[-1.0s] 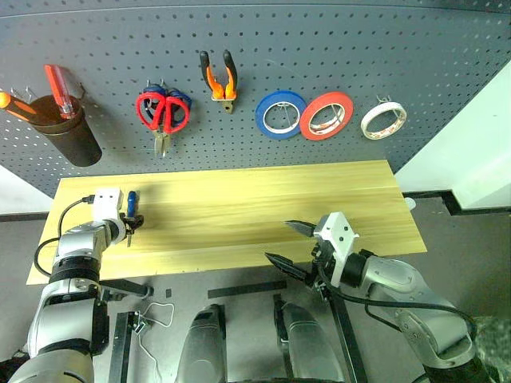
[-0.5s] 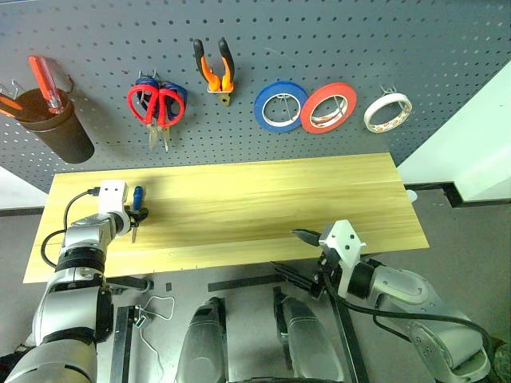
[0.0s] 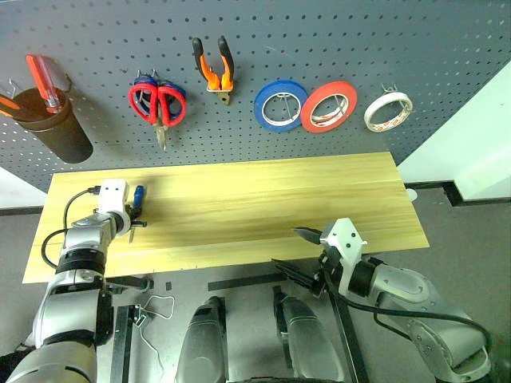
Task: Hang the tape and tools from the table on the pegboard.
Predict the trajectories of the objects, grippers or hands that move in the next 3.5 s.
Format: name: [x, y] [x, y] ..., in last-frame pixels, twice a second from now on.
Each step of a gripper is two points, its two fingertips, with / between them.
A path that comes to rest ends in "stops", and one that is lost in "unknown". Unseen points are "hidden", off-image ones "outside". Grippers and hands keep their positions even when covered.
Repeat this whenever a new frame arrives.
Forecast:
blue-handled screwdriver: [137, 210] [170, 203] [195, 195] [125, 147] [61, 81] [78, 95] hidden hidden
left gripper: [132, 211]/[140, 211] [165, 204]/[173, 205] [189, 196]/[196, 199] [117, 150]/[132, 150] [55, 85]/[70, 84] [74, 99]/[85, 97] [68, 103]/[95, 99] [61, 106]/[105, 101]
right gripper: [291, 229]/[271, 259] [285, 215]/[266, 246] [283, 203]/[264, 234] [286, 195]/[267, 227] [286, 194]/[267, 226] [285, 201]/[265, 233] [285, 205]/[266, 237] [286, 209]/[267, 242]

